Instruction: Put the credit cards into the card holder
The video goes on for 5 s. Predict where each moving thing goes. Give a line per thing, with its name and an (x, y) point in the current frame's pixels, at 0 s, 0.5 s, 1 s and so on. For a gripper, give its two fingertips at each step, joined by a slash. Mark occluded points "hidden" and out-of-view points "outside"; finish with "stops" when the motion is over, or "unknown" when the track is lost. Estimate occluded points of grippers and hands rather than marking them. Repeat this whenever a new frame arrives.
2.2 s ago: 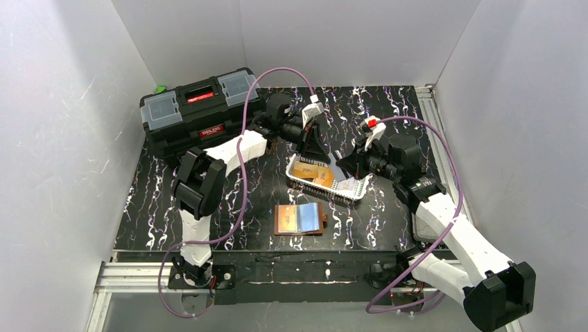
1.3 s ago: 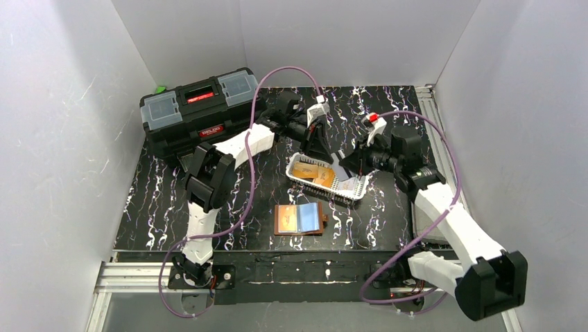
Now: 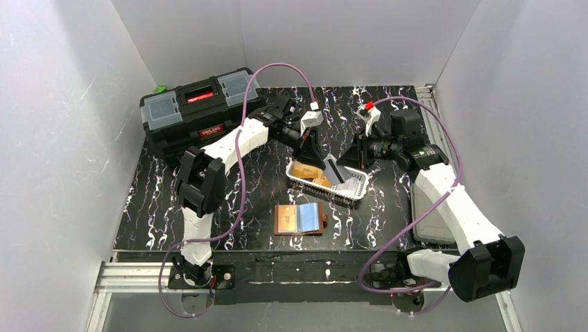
right gripper: (336, 161)/(340, 165) (337, 163)/(340, 167) (338, 165)/(341, 169) (337, 169)/(339, 172) (338, 166)/(341, 169) (337, 168)/(339, 171) (335, 168)/(338, 172) (333, 168)/(336, 173) (332, 169)/(334, 173) (343, 166)/(346, 171) (349, 167)/(351, 172)

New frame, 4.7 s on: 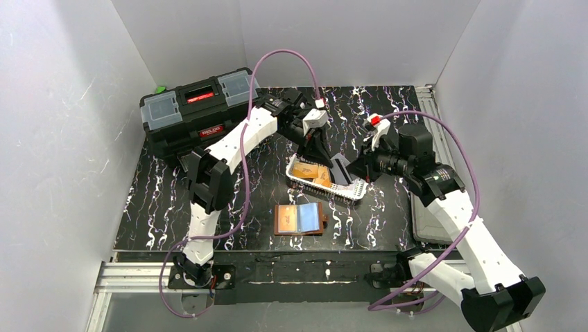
grey credit card with dark stripe: (341, 170) (346, 171) (351, 168) (355, 164) (343, 172) (323, 185) (313, 189) (311, 182) (310, 160) (307, 146) (305, 141)
left gripper: (330, 168)/(334, 165) (337, 169)/(341, 166) (326, 171)/(335, 169) (314, 173)/(328, 173) (309, 181)/(321, 175) (306, 192)/(313, 176) (303, 192)/(308, 178) (302, 182)/(306, 178) (302, 167)/(307, 158) (300, 157)/(307, 146) (299, 154)/(305, 142)
right gripper: (346, 167)/(349, 172) (351, 168)/(354, 172) (353, 166)/(356, 171) (356, 165)/(359, 169) (344, 173)/(348, 177) (325, 186)/(329, 190) (315, 190)/(319, 194) (314, 181)/(319, 187) (311, 147)/(320, 159) (309, 129)/(319, 143) (308, 131)/(316, 141)

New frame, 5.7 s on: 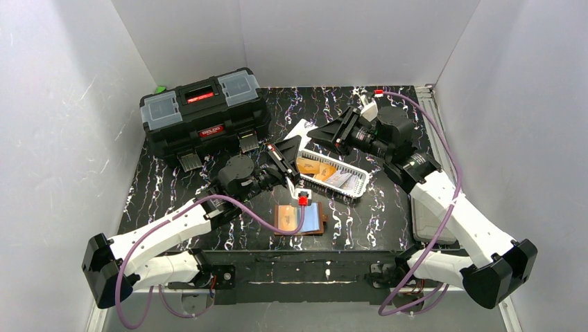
grey credit card with dark stripe: (300, 134) (300, 134) (304, 140) (323, 198) (325, 206) (328, 215) (328, 218) stops
left gripper: (296, 149)/(301, 137) (296, 149)/(302, 137) (295, 158)/(300, 145) (276, 218)/(276, 210) (279, 215)/(280, 210) (281, 213)/(285, 209) (287, 207)/(291, 204) (283, 209)/(287, 206) (273, 212)/(277, 209) (266, 215)/(272, 213) (273, 219)/(278, 218)
right gripper: (307, 133)/(311, 138) (306, 129)/(309, 134) (308, 136)/(311, 140) (325, 189)/(328, 192) (327, 197)/(330, 201) (329, 206)/(332, 210) (328, 210)/(331, 214) stops

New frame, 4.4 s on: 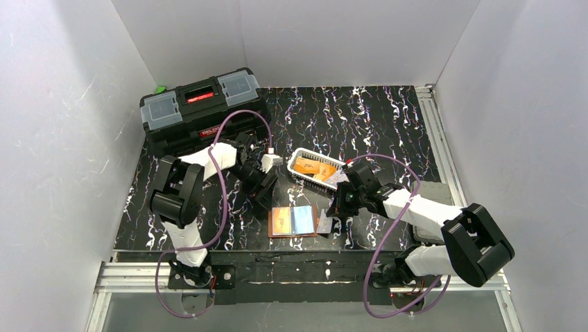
left gripper: (263, 214)/(269, 210) (272, 218)/(277, 217) (276, 219)/(280, 217) (278, 214)/(283, 212) (278, 212)/(283, 210) (275, 210)/(279, 208) stops

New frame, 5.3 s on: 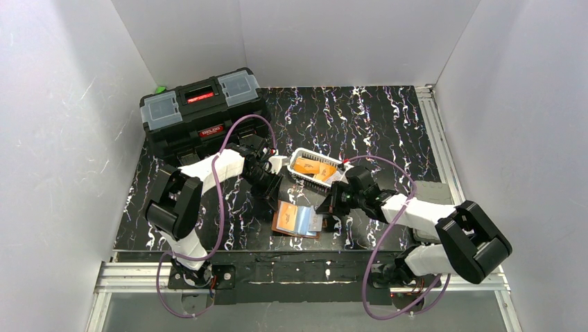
grey credit card with dark stripe: (316, 219) (309, 218) (302, 216) (300, 216) (300, 216) (300, 216) hidden hidden (306, 216) (306, 217) (301, 215)
brown card holder: (297, 220) (295, 221) (294, 221) (292, 221) (294, 222) (294, 222) (292, 219) (289, 216) (284, 215) stops
left gripper: (274, 210)/(277, 207) (274, 210)/(278, 207) (275, 210)/(279, 208) (277, 214)/(281, 211) (278, 229)/(283, 223) (284, 230)/(289, 225) (290, 227)/(294, 222) (296, 225)/(300, 219) (281, 223)/(289, 217) (272, 223)/(284, 216) (269, 222)/(285, 212)
right gripper: (316, 210)/(320, 214) (308, 208)/(312, 211) (301, 206)/(305, 208) (300, 206)/(303, 209) (300, 205)/(304, 208) (300, 204)/(304, 208) (300, 202)/(304, 206) (300, 200)/(304, 204) (307, 204)/(311, 208) (306, 207)/(310, 211) (301, 206)/(305, 209)

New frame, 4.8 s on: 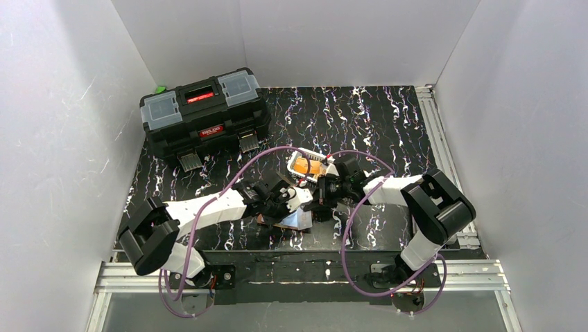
grey credit card with dark stripe: (304, 217) (297, 213) (287, 212) (283, 215) (288, 218) (293, 220) (296, 219) (298, 218) stops
brown card holder: (283, 215) (283, 214) (280, 214) (279, 215) (281, 215) (284, 216) (287, 216) (289, 216) (289, 216) (292, 222) (293, 225)
left gripper: (271, 223)/(284, 216) (267, 222)/(287, 207) (259, 212)/(275, 204) (255, 210)/(269, 208) (252, 214)/(267, 212) (260, 209)/(273, 211) (267, 206)/(278, 210) (272, 206)/(278, 209) (271, 208)/(276, 211) (275, 214)/(279, 215) (278, 218)/(283, 218)
right gripper: (304, 207)/(308, 211) (297, 203)/(301, 206) (286, 202)/(289, 205) (281, 205)/(284, 208) (286, 210)/(290, 213) (292, 212)/(296, 215) (295, 212)/(299, 215) (297, 211)/(300, 214) (296, 211)/(300, 214) (299, 209)/(303, 211) (300, 207)/(304, 211)

